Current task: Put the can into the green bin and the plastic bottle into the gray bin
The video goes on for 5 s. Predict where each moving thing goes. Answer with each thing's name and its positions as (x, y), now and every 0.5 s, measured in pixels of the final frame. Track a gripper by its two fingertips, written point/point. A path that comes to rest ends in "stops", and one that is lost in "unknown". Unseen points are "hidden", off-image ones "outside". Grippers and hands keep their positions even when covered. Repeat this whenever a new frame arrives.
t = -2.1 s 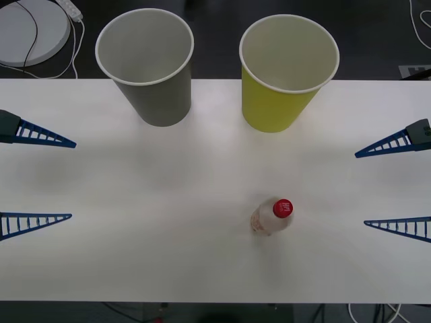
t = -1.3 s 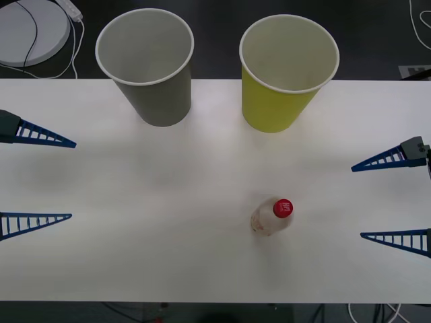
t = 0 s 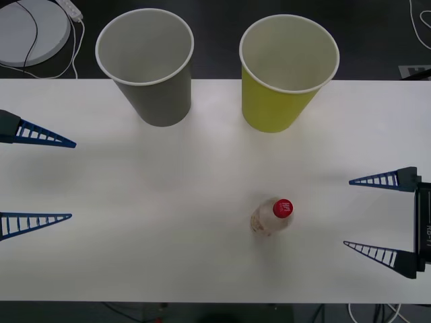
robot's right gripper: (346, 242)/(351, 186) (338, 242)/(346, 191) (323, 247)/(330, 197) (309, 247)/(316, 198) (293, 243)/(302, 196) (274, 248)/(281, 200) (263, 245)/(271, 197) (257, 241)/(266, 193) (257, 235)/(264, 198) (259, 222)/(261, 212) (260, 222)/(262, 212)

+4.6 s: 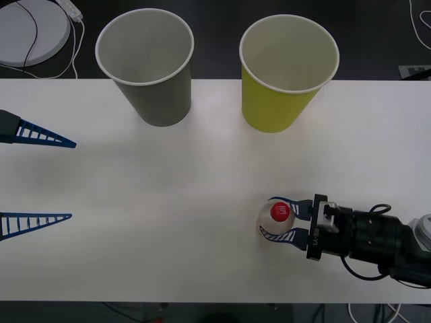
clear plastic bottle with red cap: (275, 219) (280, 217) (286, 213) (305, 197) (324, 175) (333, 151) (321, 115) (317, 100) (299, 79) (271, 55) (239, 34)
robot's right gripper: (259, 222)/(261, 212) (262, 222)/(264, 212) (269, 217)/(271, 206) (286, 198)/(289, 188) (310, 175)/(313, 165) (310, 153)/(313, 142) (294, 118)/(298, 106) (291, 103)/(296, 92) (275, 85)/(280, 74) (245, 59)/(250, 49) (213, 34)/(219, 26)

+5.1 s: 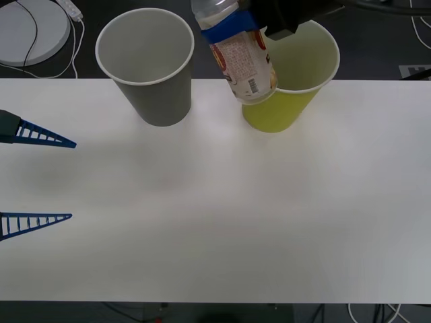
clear plastic bottle with red cap: (230, 29) (205, 11) (186, 3) (168, 0) (150, 0) (138, 0) (130, 0) (135, 16) (151, 64) stops
robot's right gripper: (205, 30)/(211, 21) (181, 7)/(188, 1) outside outside outside outside outside outside outside outside (115, 2)/outside

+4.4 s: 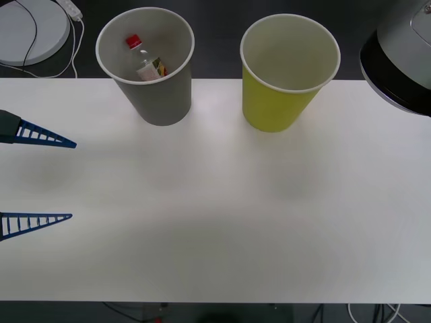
robot's right gripper: outside outside (142, 14)/outside (172, 34)/outside (201, 62)/(222, 20) (225, 95)/(241, 47) (243, 133)/(255, 76) (263, 169)/(274, 107) (283, 185)/(289, 125) (310, 199)/(309, 138) (333, 211)/(326, 149)

